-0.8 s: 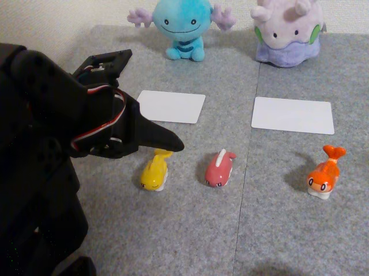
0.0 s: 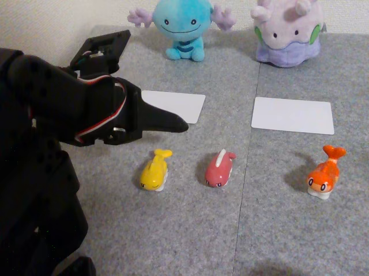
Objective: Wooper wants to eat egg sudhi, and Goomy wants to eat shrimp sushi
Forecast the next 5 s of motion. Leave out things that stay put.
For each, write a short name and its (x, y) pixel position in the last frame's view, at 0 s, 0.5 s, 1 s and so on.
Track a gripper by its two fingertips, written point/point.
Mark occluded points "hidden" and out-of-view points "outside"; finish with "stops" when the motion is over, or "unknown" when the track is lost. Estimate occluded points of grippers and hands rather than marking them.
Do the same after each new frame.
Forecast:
yellow fish sushi toy: (155, 171) (155, 171) (155, 171) (155, 171) (155, 171) (150, 171) (155, 119) (164, 95) (169, 102) stops
gripper: (132, 144)/(170, 140) (124, 111)/(165, 105) (130, 148)/(173, 148) (134, 162)/(179, 159) (139, 185)/(183, 183) (142, 196)/(152, 196) (159, 159)/(163, 159) (158, 96)/(162, 96) (169, 127)/(179, 127) (146, 111)/(188, 111) (226, 46)/(287, 46)

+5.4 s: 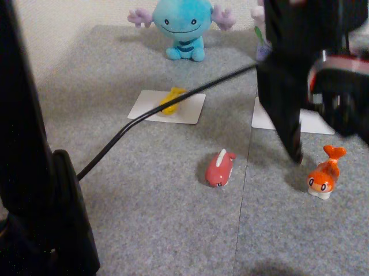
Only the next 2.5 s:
orange fish sushi toy: (325, 174) (314, 152) (303, 129) (297, 115) (298, 111) (298, 107)
gripper: (300, 179)/(364, 201) (296, 186)/(335, 200) (298, 187)/(304, 188) (272, 81)/(277, 81) (293, 125)/(297, 125) (292, 126)/(326, 128)

